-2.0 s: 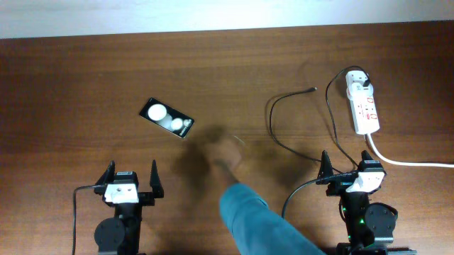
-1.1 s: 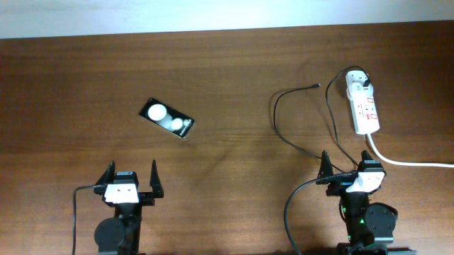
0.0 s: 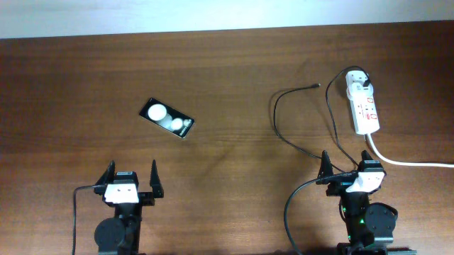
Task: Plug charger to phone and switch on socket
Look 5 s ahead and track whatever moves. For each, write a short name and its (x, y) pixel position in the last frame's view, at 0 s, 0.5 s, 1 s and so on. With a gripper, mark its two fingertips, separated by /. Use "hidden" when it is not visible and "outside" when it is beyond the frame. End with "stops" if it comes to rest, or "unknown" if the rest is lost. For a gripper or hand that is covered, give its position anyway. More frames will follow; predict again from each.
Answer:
robot's left gripper: (114, 163)/(153, 161) (114, 163)/(153, 161) (120, 158)/(158, 159) (104, 145)/(147, 146) (134, 139)/(169, 135) (134, 135)/(167, 116) (137, 102)/(165, 77) (153, 128)/(174, 107) (159, 129)/(177, 107) (158, 129)/(178, 108) (163, 127)/(181, 109)

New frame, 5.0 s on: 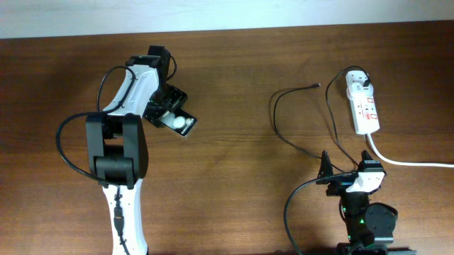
black Galaxy phone: (170, 117) (171, 117) (172, 116) (172, 120) (165, 93) (155, 69) (135, 84) (137, 170) (170, 161) (180, 153) (183, 151)
robot's left gripper: (163, 127)/(181, 109) (163, 127)/(184, 107) (165, 124)/(181, 108) (163, 126)/(179, 112) (154, 98)/(174, 83) (143, 73)/(169, 57) (123, 94)/(153, 82) (123, 178)/(152, 167) (160, 166)/(182, 152) (171, 159)/(191, 143) (174, 156)/(194, 141)
robot's right gripper: (326, 152)/(363, 152) (326, 152)/(363, 152) (326, 152)/(363, 152) (326, 152)/(363, 152) (326, 152)/(363, 152) (326, 152)/(363, 152) (326, 152)/(363, 152) (326, 152)/(363, 152) (326, 152)/(363, 152) (326, 152)/(363, 152) (301, 163)/(324, 156)

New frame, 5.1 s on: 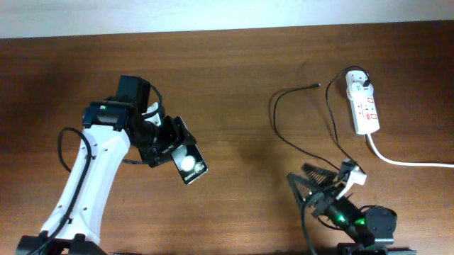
robot's left gripper: (174, 156)/(194, 141) (175, 153)/(194, 135) (177, 151)/(193, 131) (177, 151)/(193, 131) (177, 151)/(193, 131) (177, 151)/(193, 131) (177, 151)/(194, 131) (178, 151)/(194, 131) (176, 154)/(197, 127) (117, 182)/(140, 151) (142, 198)/(156, 166)
robot's right gripper: (291, 174)/(305, 165) (290, 176)/(293, 177) (279, 174)/(287, 178) (206, 159)/(230, 153) (196, 148)/(211, 149) (191, 147)/(204, 148) (191, 149)/(199, 150) (194, 151)/(199, 152) (196, 153)/(197, 153) (195, 153)/(196, 153) (202, 155)/(202, 155)

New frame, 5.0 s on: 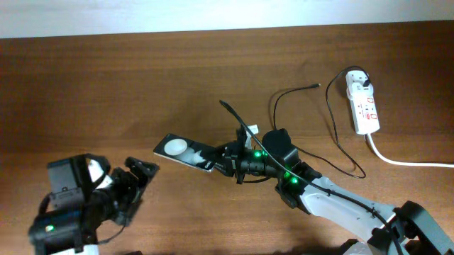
black Galaxy phone: (188, 152) (185, 155) (175, 162) (165, 174) (162, 177) (163, 170) (178, 164) (190, 177) (192, 185) (191, 183) (190, 181)
robot's left gripper: (142, 198)/(156, 166) (164, 191)/(164, 158) (164, 187)/(163, 162) (164, 183)/(163, 166) (162, 174)/(162, 172) (148, 169)/(148, 168) (183, 160)/(183, 159) (191, 172)/(191, 171) (192, 181)/(193, 180) (191, 178)/(191, 178) (190, 176)/(191, 176)
robot's right gripper: (202, 155)/(202, 155) (199, 160)/(199, 160) (191, 164)/(191, 165) (179, 175)/(179, 176) (179, 176)/(179, 178) (183, 179)/(190, 191) (193, 181)/(206, 186) (214, 172)/(223, 174) (257, 150)/(284, 153) (305, 88)/(331, 98) (293, 83)/(308, 95)

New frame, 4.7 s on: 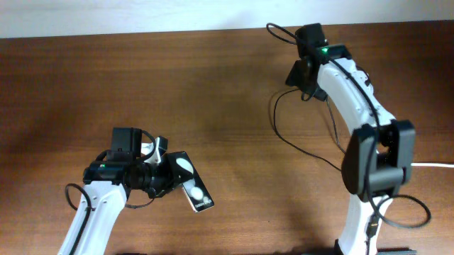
black Galaxy phone: (190, 181) (190, 181) (190, 180) (190, 179) (190, 179) (191, 176) (206, 133) (212, 126) (216, 120) stops
black charger cable: (323, 125) (323, 125) (322, 131) (321, 136) (321, 136) (324, 139) (329, 145) (318, 151) (309, 155) stops
robot's left gripper: (190, 176)/(191, 176) (190, 176)/(191, 176) (190, 175)/(191, 174) (190, 175)/(191, 174) (190, 175)/(191, 174) (191, 172)/(191, 172) (207, 128)/(207, 128) (216, 115)/(216, 115) stops
robot's right gripper: (297, 82)/(318, 92) (293, 82)/(303, 92) (257, 114)/(260, 114) (246, 115)/(263, 113) (253, 115)/(259, 115) (261, 120)/(262, 120) (279, 127)/(279, 127) (255, 178)/(255, 178) (244, 170)/(244, 170) (240, 171)/(240, 171) (239, 171)/(240, 171)

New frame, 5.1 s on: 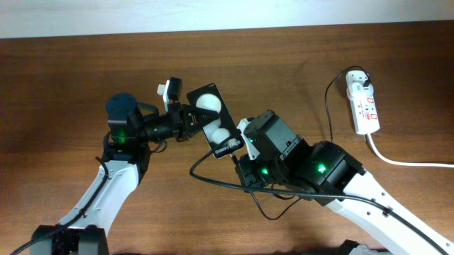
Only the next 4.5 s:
black Galaxy phone: (216, 120) (214, 120) (212, 120) (215, 120) (234, 121) (240, 114) (244, 109) (242, 107) (237, 104) (232, 101)
black charger cable: (307, 154) (306, 153) (304, 153) (304, 152) (309, 152) (309, 149) (309, 147) (309, 146) (307, 144) (304, 142)
robot's left gripper: (216, 116)/(216, 115) (215, 116)/(215, 116) (210, 111)/(210, 111) (218, 122)/(218, 122) (239, 117)/(239, 117) (245, 83)/(245, 83) (248, 99)/(248, 99) (244, 105)/(248, 103) (236, 108)/(245, 106) (216, 98)/(232, 96)
robot's right gripper: (239, 170)/(239, 170) (235, 167)/(236, 167) (226, 159)/(227, 159) (222, 157)/(234, 150) (289, 177)/(319, 158) (291, 187)/(329, 166) stops

